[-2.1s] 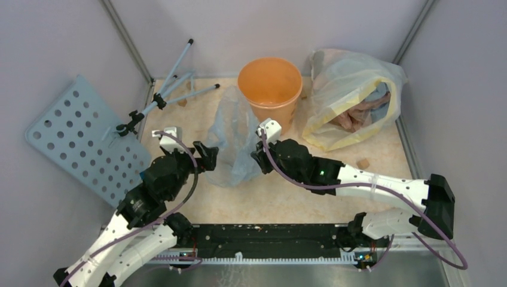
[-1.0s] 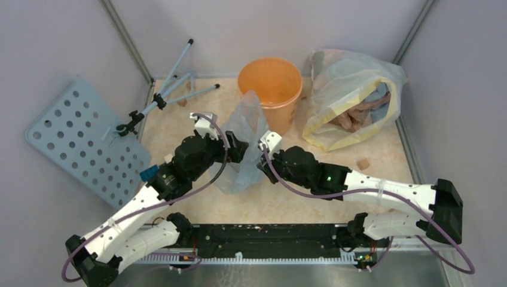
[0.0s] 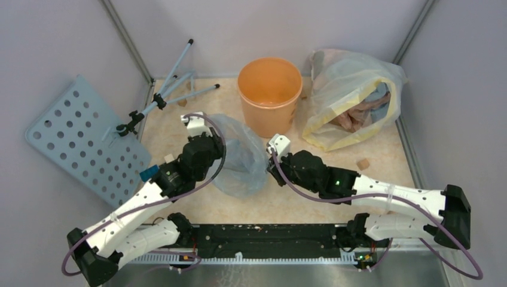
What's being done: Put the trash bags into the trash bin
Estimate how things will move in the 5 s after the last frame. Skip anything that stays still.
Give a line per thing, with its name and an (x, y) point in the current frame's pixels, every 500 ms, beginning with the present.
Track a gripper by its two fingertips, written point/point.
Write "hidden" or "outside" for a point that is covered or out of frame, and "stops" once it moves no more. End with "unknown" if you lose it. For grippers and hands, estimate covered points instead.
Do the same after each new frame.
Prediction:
translucent blue trash bag: (238, 155) (243, 157) (250, 158) (255, 163) (255, 168) (260, 169) (275, 167) (287, 164) stops
robot's left gripper: (218, 139)/(221, 139) (202, 148)/(202, 148) (227, 154)/(227, 154) (242, 156)/(242, 156) (251, 155)/(251, 155) (253, 154)/(253, 154) (251, 138)/(262, 153) (245, 141)/(261, 155) (254, 150)/(271, 161) (252, 160)/(265, 167) (251, 164)/(251, 164)
robot's right gripper: (265, 167)/(265, 166) (285, 156)/(285, 156) (296, 148)/(307, 145) (297, 155)/(318, 140) (268, 165)/(281, 142) (271, 140)/(271, 140) (296, 119)/(296, 118) (288, 124)/(288, 124) (283, 123)/(283, 123) (284, 122)/(284, 122) (289, 126)/(291, 125)

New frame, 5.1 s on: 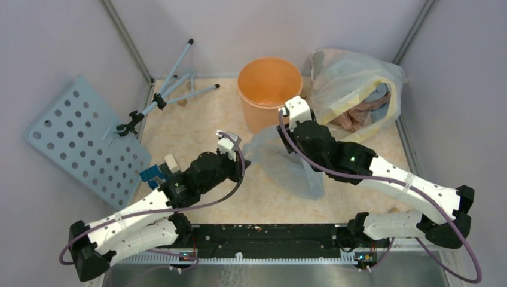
translucent blue trash bag: (288, 162) (266, 167) (247, 171) (245, 170) (244, 170) (249, 165) (259, 129) (269, 79) (271, 57) (273, 44) (273, 58)
robot's left gripper: (250, 162)/(250, 162) (246, 148)/(246, 148) (242, 150)/(242, 150) (244, 148)/(244, 148) (245, 148)/(245, 148) (239, 145)/(239, 145) (238, 122)/(238, 122) (248, 65)/(248, 65) (239, 25)/(239, 25) (240, 15)/(240, 15) (249, 41)/(249, 41)
robot's right gripper: (286, 132)/(301, 124) (296, 145)/(319, 134) (285, 168)/(305, 157) (282, 170)/(299, 176) (274, 175)/(288, 184) (285, 183)/(286, 184) (295, 140)/(295, 140) (312, 70)/(312, 70) (316, 46)/(316, 46) (315, 39)/(315, 39) (306, 66)/(323, 67)

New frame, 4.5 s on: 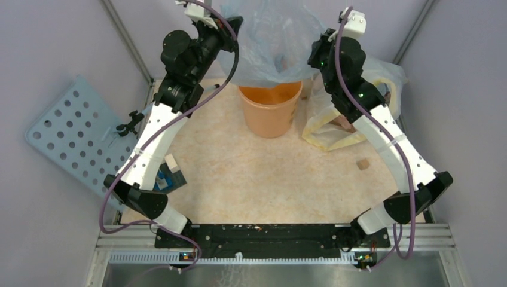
translucent blue trash bag: (273, 43) (273, 59) (270, 65) (268, 65) (269, 65) (270, 65) (271, 65) (270, 62) (269, 61) (269, 66) (269, 71)
robot's left gripper: (241, 17)/(241, 17) (250, 41)/(250, 41) (253, 35)/(253, 35) (254, 38)/(254, 38) (255, 40)/(255, 40) (257, 45)/(257, 45) (239, 36)/(239, 36) (230, 44)/(230, 44) (231, 47)/(231, 47) (234, 54)/(234, 54) (233, 53)/(233, 53)
robot's right gripper: (314, 43)/(314, 43) (307, 65)/(325, 65) (295, 41)/(295, 41) (262, 68)/(262, 67) (260, 88)/(260, 88) (274, 86)/(274, 86) (290, 84)/(290, 83) (286, 83)/(287, 83) (270, 71)/(270, 71) (271, 94)/(271, 94) (269, 109)/(270, 109)

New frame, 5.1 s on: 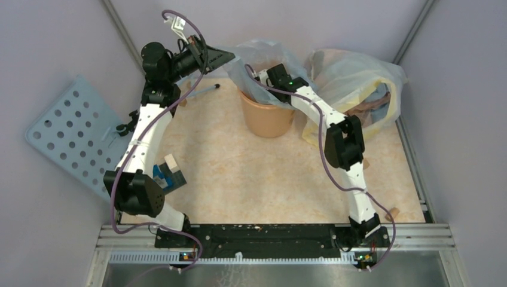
translucent blue trash bag: (269, 72) (268, 73) (266, 75) (268, 76) (268, 79) (265, 85) (263, 102) (265, 116) (268, 118) stops
orange trash bin: (269, 97) (269, 97) (269, 97) (269, 97) (269, 97) (263, 103) (262, 122) (264, 137) stops
robot's left gripper: (233, 54)/(233, 54) (233, 59)/(233, 59) (227, 63)/(227, 63) (226, 68)/(226, 68) (222, 71)/(222, 71) (223, 80)/(223, 80) (220, 91)/(220, 91) (222, 108)/(222, 108) stops
robot's right gripper: (268, 112)/(268, 112) (266, 112)/(268, 111) (265, 88)/(275, 82) (287, 85)/(302, 78) (288, 89)/(304, 84) (292, 91)/(296, 91) (293, 107)/(294, 106) (300, 124)/(304, 123) (295, 123)/(314, 115) (294, 112)/(315, 103) (282, 113)/(302, 104)

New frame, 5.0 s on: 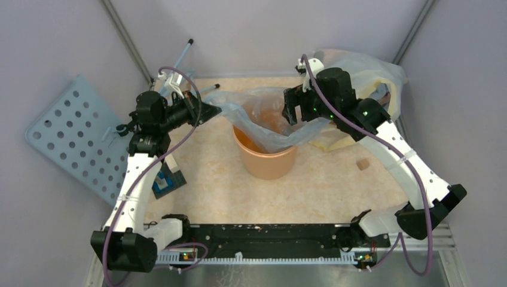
robot's left gripper: (220, 108)/(220, 108) (220, 108)/(220, 108) (219, 107)/(219, 107) (218, 109)/(218, 109) (218, 109)/(218, 109) (217, 109)/(217, 109) (217, 109)/(217, 109) (212, 111)/(212, 111) (210, 114)/(210, 114) stops
robot's right gripper: (282, 113)/(303, 104) (295, 105)/(313, 94) (327, 114)/(350, 111) (324, 140)/(342, 140) (323, 129)/(341, 129) (323, 111)/(343, 109) (303, 122)/(329, 113) (325, 115)/(351, 109) (344, 107)/(375, 106) (318, 118)/(339, 114) (305, 123)/(329, 118)

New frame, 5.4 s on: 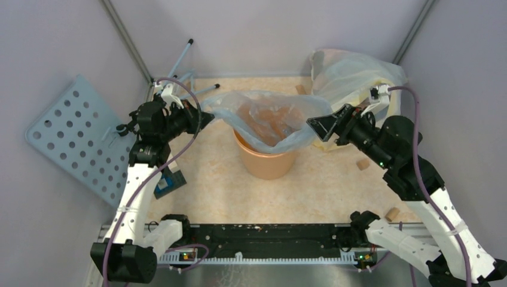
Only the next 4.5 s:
robot's right gripper: (309, 119)/(325, 119) (309, 117)/(320, 118) (346, 118)/(361, 123) (322, 134)/(337, 133) (318, 134)/(331, 135) (311, 131)/(321, 132) (308, 121)/(314, 122) (309, 117)/(316, 121) (309, 117)/(312, 117) (299, 117)/(302, 118)

